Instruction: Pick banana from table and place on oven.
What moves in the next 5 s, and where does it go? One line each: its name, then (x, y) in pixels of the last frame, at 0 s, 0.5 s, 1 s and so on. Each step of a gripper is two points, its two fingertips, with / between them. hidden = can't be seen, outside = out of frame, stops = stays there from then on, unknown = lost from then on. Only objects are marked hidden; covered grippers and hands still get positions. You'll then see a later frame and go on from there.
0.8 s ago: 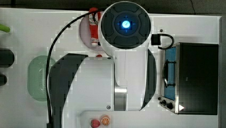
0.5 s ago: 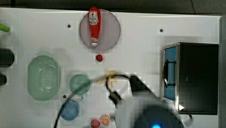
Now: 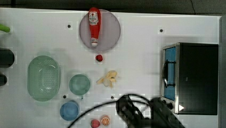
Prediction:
peeled yellow banana: (108, 79) (108, 79) (108, 79) (108, 79) (108, 79) (109, 80) hidden hidden hidden (146, 64) (181, 76)
gripper: (147, 123)/(128, 100) (128, 88)/(113, 74) (122, 85)/(110, 73) (121, 81)/(110, 71) (115, 85)/(105, 75) (113, 83)/(109, 78) (111, 78)/(107, 73) (111, 74)/(106, 69) (118, 73)/(112, 65) (149, 68)/(142, 59) (190, 77)/(183, 70)

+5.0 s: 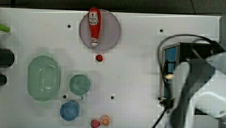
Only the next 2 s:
peeled yellow banana: (184, 77) (207, 88) hidden hidden hidden
gripper: (193, 79)/(186, 72) (220, 91)/(213, 85) (223, 95)/(209, 83) (212, 84)/(195, 72) (169, 75)/(148, 60)

